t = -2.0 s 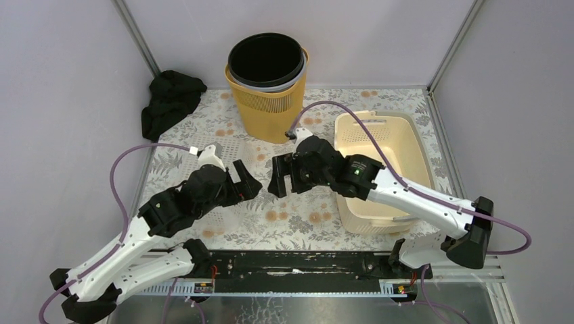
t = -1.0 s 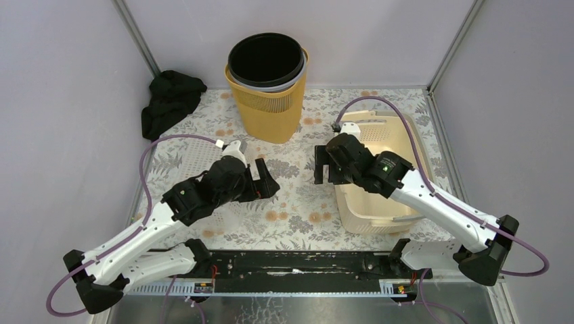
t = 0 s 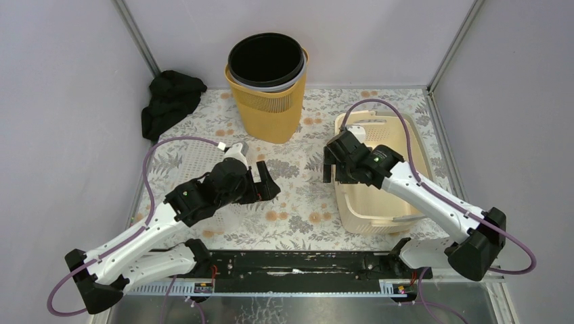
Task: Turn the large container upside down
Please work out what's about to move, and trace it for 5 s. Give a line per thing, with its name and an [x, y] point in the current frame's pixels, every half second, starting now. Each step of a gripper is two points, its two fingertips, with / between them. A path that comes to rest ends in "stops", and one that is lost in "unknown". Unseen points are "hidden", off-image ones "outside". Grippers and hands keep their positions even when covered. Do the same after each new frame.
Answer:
large cream perforated basket: [383, 172] [383, 172] [383, 172] [380, 172] [366, 170] [343, 168] [318, 168] [306, 170] stops
robot's left gripper: [255, 192]/[279, 189] [255, 193]/[278, 190] [254, 193]/[278, 190] [254, 193]/[278, 190] [254, 193]/[278, 190] [253, 193]/[277, 190] [248, 190]/[270, 186] [246, 190]/[269, 185] [247, 189]/[270, 184] stops
robot's right gripper: [329, 176]/[355, 177] [330, 180]/[348, 179] [337, 182]/[340, 182] [336, 181]/[338, 181] [327, 173]/[329, 173] [310, 161]/[311, 161] [300, 157]/[301, 158] [300, 155]/[301, 156] [302, 156]/[303, 160] [302, 155]/[310, 164] [297, 154]/[305, 162]

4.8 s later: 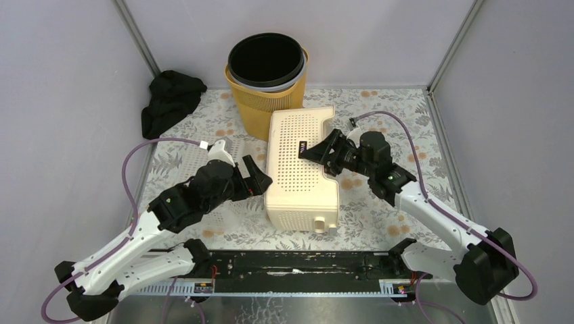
large cream perforated basket: [302, 170] [302, 170] [303, 169] [296, 168] [289, 167] [275, 165] [260, 162] [251, 156] [244, 153] [250, 156] [265, 156]
yellow bin with nested buckets: [266, 87] [266, 87] [266, 87] [266, 87] [266, 87] [265, 85] [263, 82] [261, 79] stops
shallow white perforated basket: [210, 183] [210, 183] [210, 183] [210, 183] [210, 183] [205, 182] [199, 181] [189, 178] [183, 177] [179, 178] [178, 181]
robot's left gripper: [247, 185]/[271, 180] [244, 186]/[268, 181] [243, 187]/[267, 182] [241, 187]/[265, 182] [235, 175]/[258, 169] [234, 176]/[258, 171] [226, 176]/[252, 171] [217, 174]/[243, 168] [210, 172]/[237, 166] [217, 176]/[244, 170] [233, 178]/[259, 173]
robot's right gripper: [301, 154]/[309, 162] [296, 159]/[302, 165] [299, 169]/[299, 169] [296, 166]/[296, 167] [290, 157]/[290, 158] [277, 152]/[277, 153] [263, 149]/[263, 150] [250, 142]/[250, 143] [243, 139]/[242, 141] [248, 142]/[247, 143] [267, 149]/[267, 150]

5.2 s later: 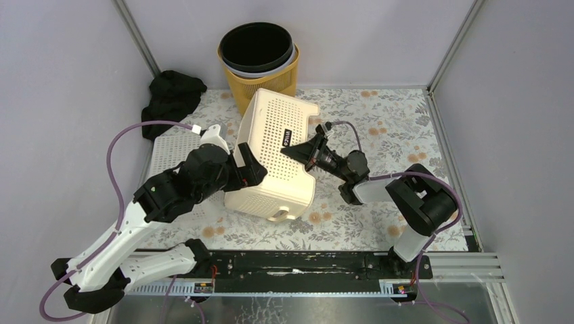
large cream perforated basket: [273, 156] [280, 156] [289, 158] [289, 159] [285, 160] [284, 160] [283, 160] [291, 159] [306, 160] [319, 163] [329, 164]
robot's left gripper: [240, 175]/[266, 170] [241, 176]/[267, 171] [242, 176]/[267, 171] [242, 176]/[268, 171] [243, 177]/[268, 172] [242, 178]/[267, 173] [242, 178]/[267, 173] [242, 179]/[268, 174] [243, 180]/[268, 175] [246, 183]/[271, 179] [264, 187]/[289, 185]
robot's right gripper: [281, 150]/[281, 151] [293, 154]/[289, 159] [304, 162]/[300, 169] [305, 170]/[303, 177] [306, 175]/[305, 181] [309, 185]/[309, 188] [311, 187]/[311, 187] [323, 184]/[323, 184] [345, 184]/[345, 184] [362, 186]/[362, 186] [369, 175]/[373, 189]

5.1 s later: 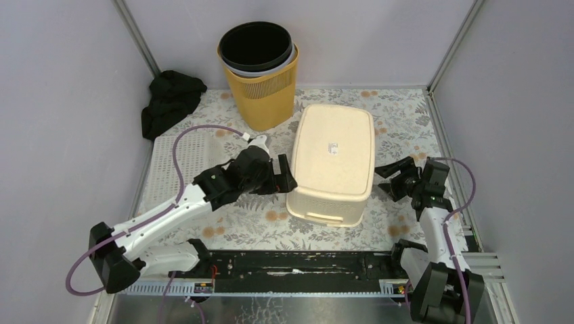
large cream perforated basket: [332, 165] [345, 151] [355, 142] [354, 142] [353, 142] [355, 142] [357, 142] [367, 139] [392, 131] [411, 124] [415, 124]
robot's left gripper: [272, 186]/[296, 184] [301, 174]/[324, 173] [316, 161]/[339, 163] [294, 151]/[317, 155] [263, 175]/[286, 177] [255, 175]/[279, 176] [254, 176]/[278, 177] [251, 178]/[275, 179] stops
robot's right gripper: [373, 169]/[379, 184] [388, 152]/[396, 166] [385, 157]/[394, 171] [388, 145]/[400, 160] [346, 115]/[361, 125] [297, 157]/[318, 153] [289, 162]/[310, 155] [302, 152]/[322, 148] [323, 136]/[343, 135] [344, 119]/[364, 122] [350, 103]/[369, 107]

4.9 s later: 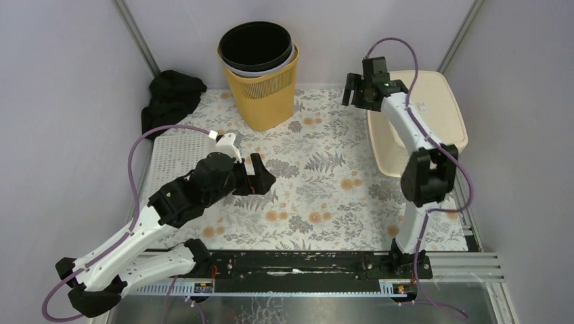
large cream perforated basket: [415, 124] [415, 124] [415, 124] [415, 122] [414, 115] [413, 107] stops
shallow white perforated basket: [178, 182] [178, 182] [178, 182] [178, 182] [178, 182] [178, 182] [178, 182] [178, 182] [174, 181] [162, 180] [161, 180]
robot's left gripper: [250, 178]/[275, 178] [248, 178]/[272, 179] [245, 178]/[269, 180] [245, 179]/[270, 181] [245, 178]/[270, 179] [247, 171]/[273, 171] [242, 174]/[268, 170] [228, 184]/[248, 178] [215, 184]/[231, 174] [204, 182]/[218, 170] [223, 163]/[240, 152]
robot's right gripper: [345, 104]/[365, 107] [390, 142]/[396, 145] [415, 178]/[419, 183] [417, 169]/[419, 173] [416, 155]/[417, 158] [419, 140]/[421, 145] [416, 117]/[427, 134] [393, 106]/[404, 119] [381, 101]/[392, 113] [368, 103]/[379, 114] [342, 94]/[357, 103]

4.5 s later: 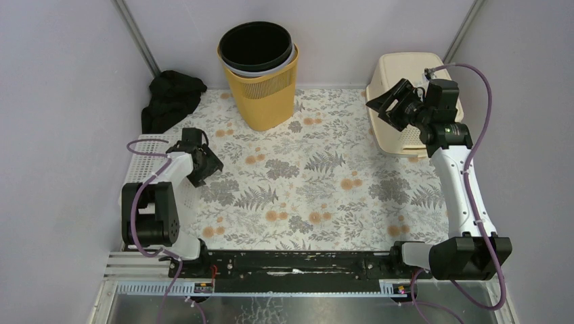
robot's left gripper: [204, 181]/[218, 169] [224, 160]/[242, 148] [224, 113]/[244, 100] [204, 95]/[221, 77] [204, 93]/[213, 72] [217, 104]/[226, 84] [222, 110]/[231, 90] [223, 116]/[232, 97] [221, 115]/[229, 95] [224, 119]/[229, 100] [228, 113]/[231, 94]
robot's right gripper: [368, 104]/[379, 114] [339, 90]/[354, 99] [314, 67]/[332, 73] [305, 57]/[321, 63] [317, 63]/[326, 75] [309, 69]/[313, 81] [295, 76]/[298, 87] [291, 106]/[296, 118] [299, 72]/[304, 83] [300, 78]/[302, 90] [293, 80]/[295, 92]

